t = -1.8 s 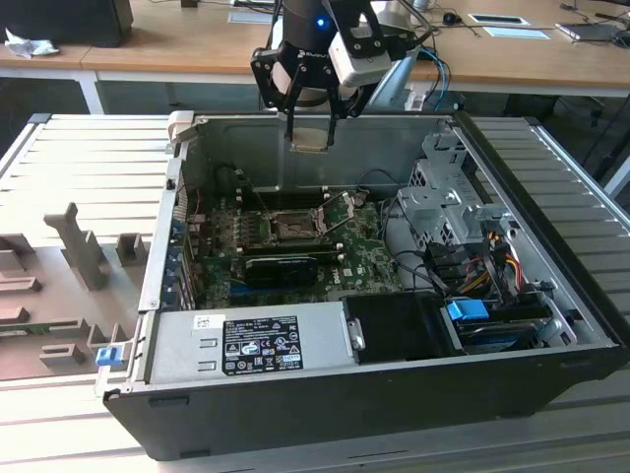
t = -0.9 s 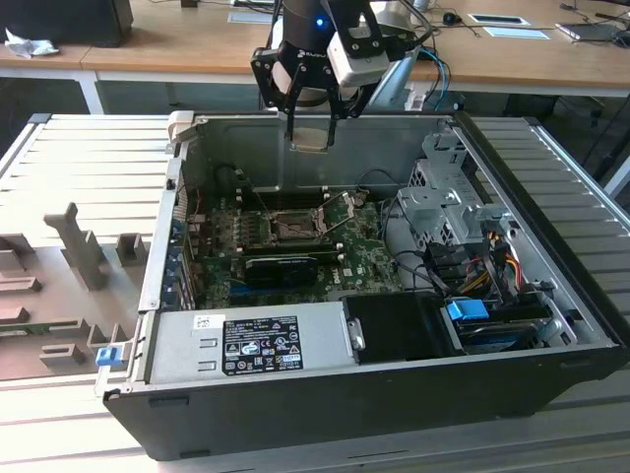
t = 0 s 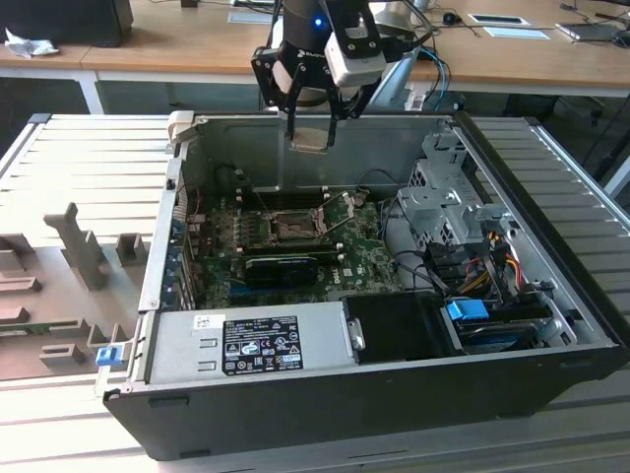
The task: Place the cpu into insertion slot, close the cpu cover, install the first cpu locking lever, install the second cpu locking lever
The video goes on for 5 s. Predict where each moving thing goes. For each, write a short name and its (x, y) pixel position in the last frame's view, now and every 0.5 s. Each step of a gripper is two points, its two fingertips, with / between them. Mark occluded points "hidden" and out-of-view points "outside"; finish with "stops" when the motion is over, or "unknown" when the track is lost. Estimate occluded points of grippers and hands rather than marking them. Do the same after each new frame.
gripper: (329, 149)/(294, 144) (329, 149)/(294, 144) (329, 149)/(294, 144) (329, 149)/(295, 144) (329, 150)/(295, 144) (330, 150)/(296, 143) (331, 152)/(298, 143) (331, 153)/(300, 142) (332, 155)/(302, 142) (332, 157)/(304, 143) (331, 164)/(305, 149)

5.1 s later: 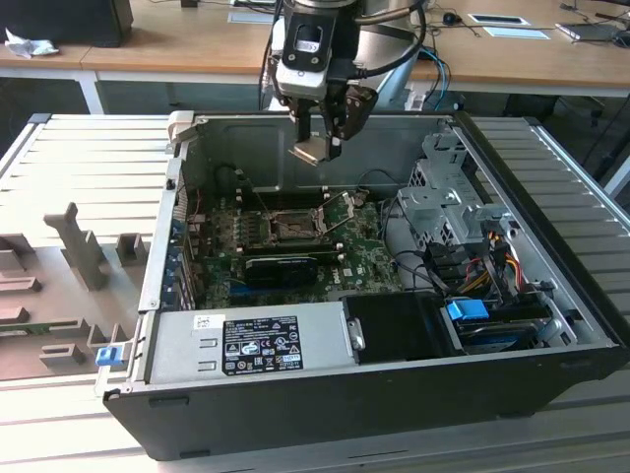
gripper: (331, 165)/(305, 149) (331, 167)/(307, 150) (330, 169)/(310, 151) (330, 171)/(312, 151) (329, 172)/(314, 152) (329, 173)/(315, 153) (329, 175)/(315, 155) stops

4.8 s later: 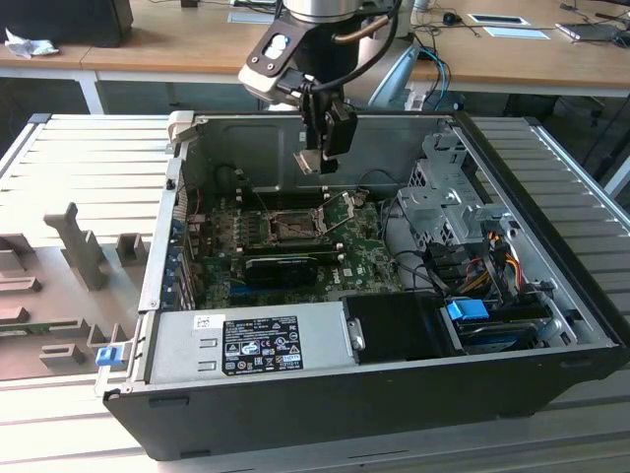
silver CPU chip: (315, 161) (315, 161) (315, 161) (315, 163) (314, 165) (314, 166) (314, 167) (314, 167) (314, 168) (314, 170) (313, 173)
gripper: (328, 179)/(316, 158) (328, 179)/(316, 158) (328, 179)/(317, 158) (327, 181)/(318, 160) (326, 183)/(317, 162) (326, 184)/(317, 163) (326, 185)/(317, 163) (326, 186)/(317, 164) (326, 186)/(317, 165) (326, 187)/(317, 165) (325, 192)/(317, 170)

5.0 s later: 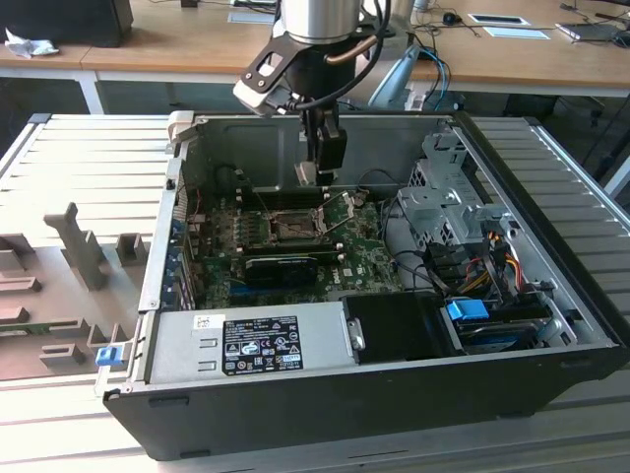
silver CPU chip: (313, 173) (312, 180) (310, 186) (308, 191) (305, 197) (303, 202) (298, 210) (297, 211) (296, 214) stops
gripper: (325, 192)/(317, 170) (324, 198)/(317, 177) (321, 205)/(316, 183) (316, 212)/(311, 190) (313, 217)/(308, 195) (312, 223)/(307, 201) (308, 228)/(303, 207) (305, 230)/(300, 209) (302, 232)/(298, 211) (301, 234)/(297, 214) (300, 238)/(297, 217)

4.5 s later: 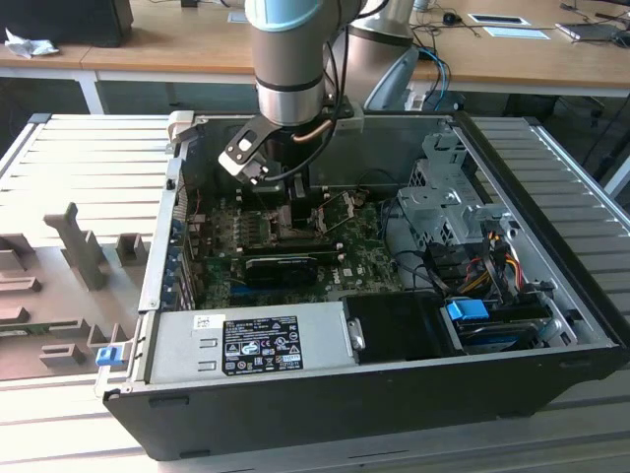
gripper: (301, 234)/(297, 214) (300, 238)/(297, 217) (300, 240)/(296, 220) (299, 242)/(296, 221) (300, 243)/(297, 222) (299, 243)/(297, 223) (300, 244)/(297, 220) (300, 239)/(297, 216) (299, 232)/(298, 220) (299, 224)/(299, 223) (299, 221)/(299, 221)

